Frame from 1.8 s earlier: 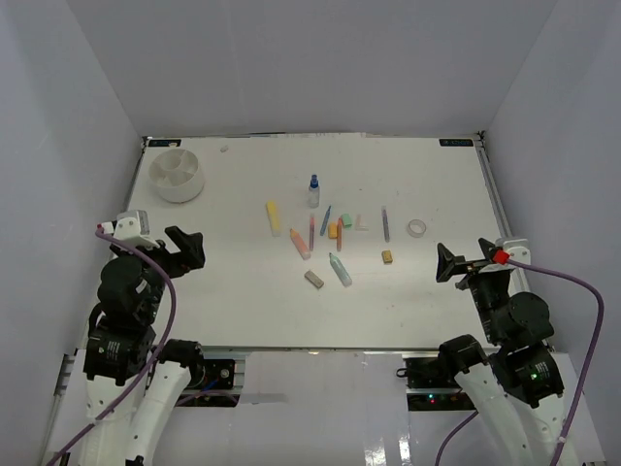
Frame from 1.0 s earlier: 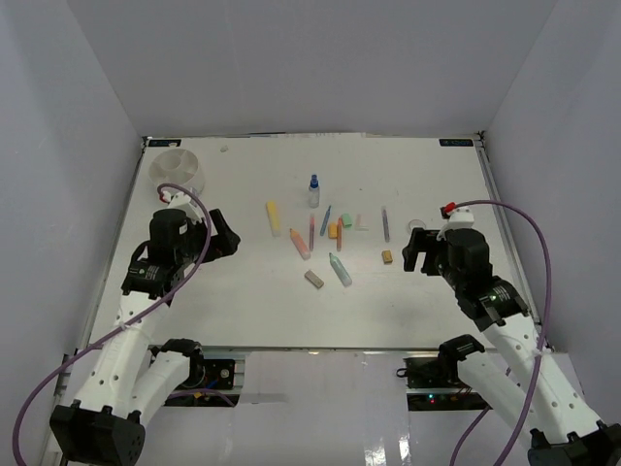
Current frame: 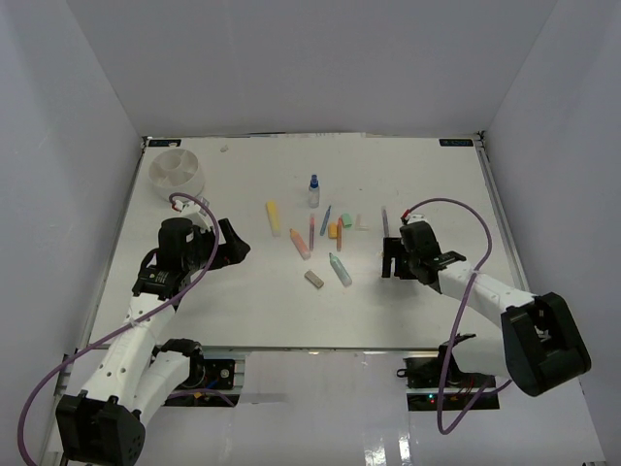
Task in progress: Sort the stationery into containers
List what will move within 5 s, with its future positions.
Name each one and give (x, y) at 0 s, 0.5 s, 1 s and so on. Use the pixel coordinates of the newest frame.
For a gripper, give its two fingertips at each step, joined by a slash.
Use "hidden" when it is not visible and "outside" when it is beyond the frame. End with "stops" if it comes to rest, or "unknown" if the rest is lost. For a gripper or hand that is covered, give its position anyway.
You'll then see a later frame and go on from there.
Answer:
small tan eraser: hidden hidden hidden (339, 255) (327, 254) hidden (313, 247) hidden hidden (159, 176) (160, 177)
robot's left gripper: (222, 252)/(248, 247) (221, 252)/(248, 246) (224, 253)/(250, 248) (267, 252)/(285, 246) (308, 247)/(323, 244) (322, 251)/(329, 249) (321, 246)/(322, 246) (232, 192)/(234, 191) (153, 160)/(154, 159) (150, 169)/(154, 166) (141, 175)/(157, 164)
robot's right gripper: (384, 269)/(411, 269) (383, 260)/(401, 259) (380, 257)/(387, 256) (339, 257)/(345, 252) (323, 256)/(327, 250) (320, 255)/(325, 249) (313, 264)/(331, 240) (326, 262)/(349, 239) (331, 269)/(354, 247) stops

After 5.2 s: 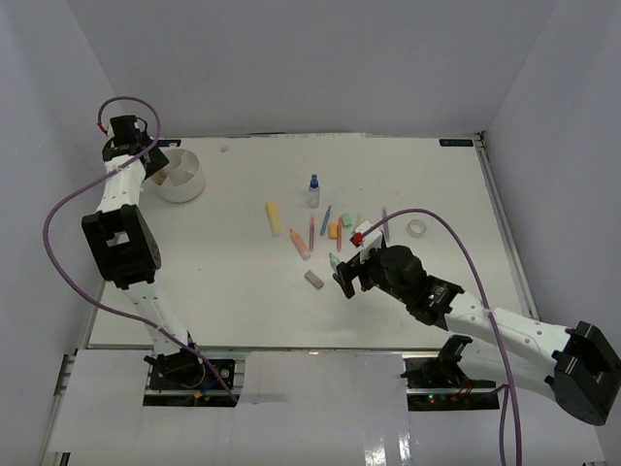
grey rectangular eraser: (313, 280) (313, 280) (313, 280) (313, 280) (302, 266) (304, 257) (306, 254) (248, 220) (163, 175) stops
robot's left gripper: (141, 179)/(160, 166) (172, 215)/(195, 197) (204, 250)/(226, 237) (216, 255)/(237, 242) (254, 253)/(275, 244) (294, 248)/(309, 244) (305, 246)/(308, 246) (232, 195)/(235, 194) (147, 170)/(149, 168) (145, 162)/(149, 160) (144, 173)/(159, 161)
robot's right gripper: (333, 275)/(358, 254) (326, 285)/(346, 267) (318, 289)/(333, 273) (315, 285)/(323, 275) (307, 275)/(310, 269) (306, 264)/(310, 258) (306, 263)/(312, 254) (312, 268)/(333, 243) (320, 269)/(342, 246) (321, 273)/(342, 248) (327, 270)/(350, 247)

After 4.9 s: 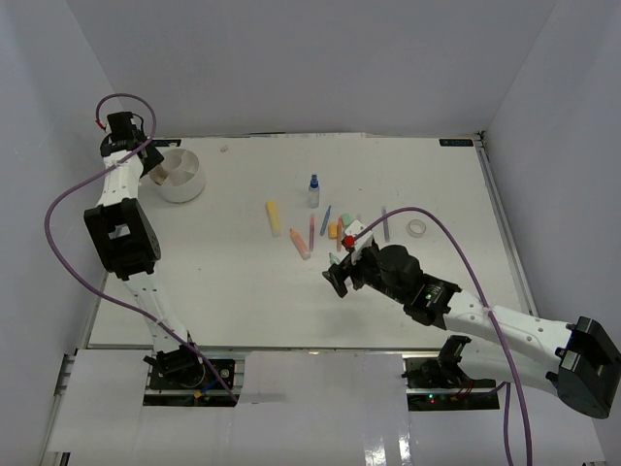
clear tape roll: (416, 228) hidden hidden (416, 228) (416, 228) (373, 221) (338, 225) (333, 227) (327, 228) hidden hidden
robot's left gripper: (145, 172)/(157, 162) (143, 180)/(164, 162) (200, 234)/(222, 220) (210, 245)/(232, 233) (218, 243)/(239, 233) (266, 239)/(286, 232) (310, 240)/(333, 235) (325, 232)/(335, 230) (320, 227)/(325, 226) (202, 166)/(208, 165) (151, 124)/(157, 124)
robot's right gripper: (323, 272)/(344, 249) (362, 238)/(393, 229) (402, 229)/(430, 234) (420, 223)/(440, 228) (423, 230)/(426, 230) (384, 220)/(385, 220) (341, 226)/(342, 225) (337, 229)/(338, 228) (330, 233)/(345, 227) (329, 243)/(354, 227) (326, 265)/(344, 244)

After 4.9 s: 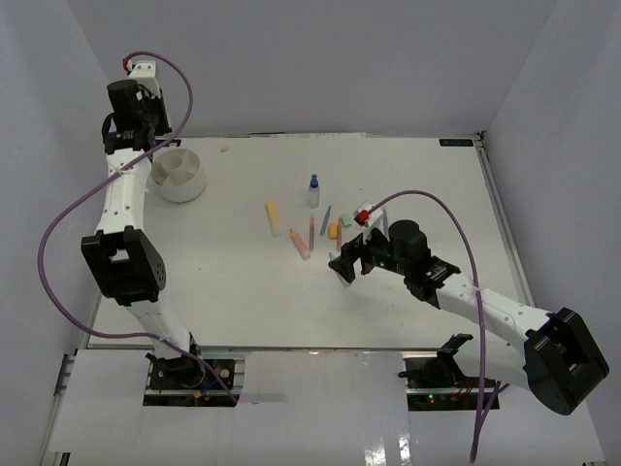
robot's left gripper: (156, 117)/(163, 117) (150, 133)/(156, 134) (153, 140)/(159, 143) (163, 149)/(168, 152) (164, 149)/(169, 151) (163, 148)/(170, 152) (163, 148)/(172, 152) (134, 130)/(151, 127) (185, 196)/(205, 186) (211, 229)/(234, 220) (213, 246)/(236, 235)
robot's right gripper: (328, 263)/(347, 243) (324, 272)/(340, 250) (323, 278)/(338, 256) (323, 279)/(337, 256) (322, 280)/(336, 257) (322, 280)/(336, 257) (322, 280)/(336, 257) (330, 262)/(350, 244) (347, 255)/(372, 243) (355, 263)/(383, 253) (370, 255)/(399, 251)

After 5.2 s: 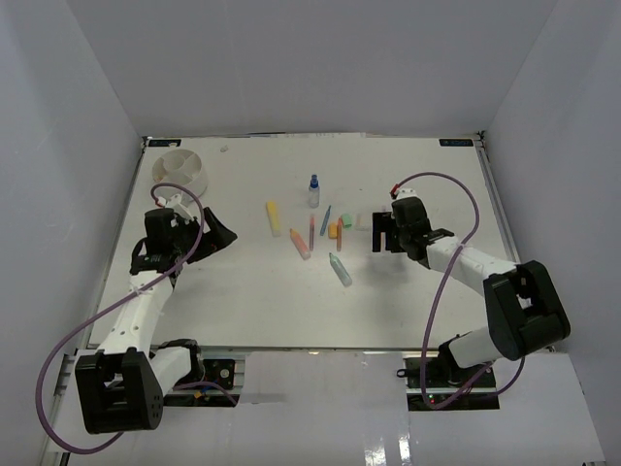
grey-purple pen: (385, 224) hidden hidden hidden (324, 232) (312, 233) (272, 201) hidden hidden hidden hidden
robot's left gripper: (212, 246)/(235, 235) (212, 245)/(235, 235) (214, 246)/(236, 236) (246, 248)/(264, 238) (301, 226)/(320, 221) (319, 221)/(321, 220) (280, 192)/(283, 192) (192, 139)/(196, 138) (182, 135)/(185, 134) (180, 143)/(185, 142) (180, 152)/(197, 148)
robot's right gripper: (374, 242)/(402, 241) (376, 242)/(397, 241) (388, 233)/(392, 233) (376, 238)/(378, 237) (327, 245)/(329, 244) (323, 249)/(324, 248) (314, 261)/(333, 242) (317, 262)/(336, 242) (317, 263)/(335, 242) (318, 262)/(336, 242) (322, 261)/(341, 243)

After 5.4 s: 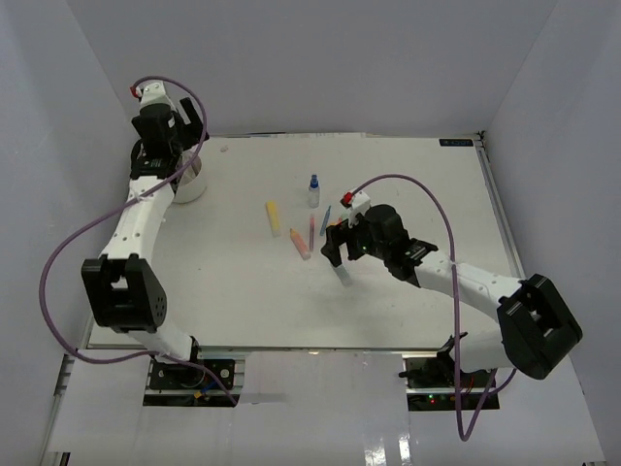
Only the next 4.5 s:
pink-purple pen: (311, 232) hidden hidden hidden hidden (301, 228) (290, 235) (287, 234) (267, 219) hidden
robot's left gripper: (167, 135)/(197, 124) (185, 214)/(214, 203) (194, 228)/(221, 218) (196, 228)/(223, 218) (199, 228)/(225, 218) (225, 225)/(245, 213) (266, 219)/(283, 212) (285, 220)/(287, 219) (254, 198)/(258, 197) (185, 151)/(188, 149)
robot's right gripper: (321, 250)/(346, 235) (313, 242)/(335, 234) (312, 236)/(324, 233) (307, 236)/(318, 234) (311, 237)/(314, 236) (305, 235)/(307, 234) (292, 243)/(294, 241) (290, 242)/(292, 240) (293, 246)/(316, 229) (321, 248)/(346, 232)

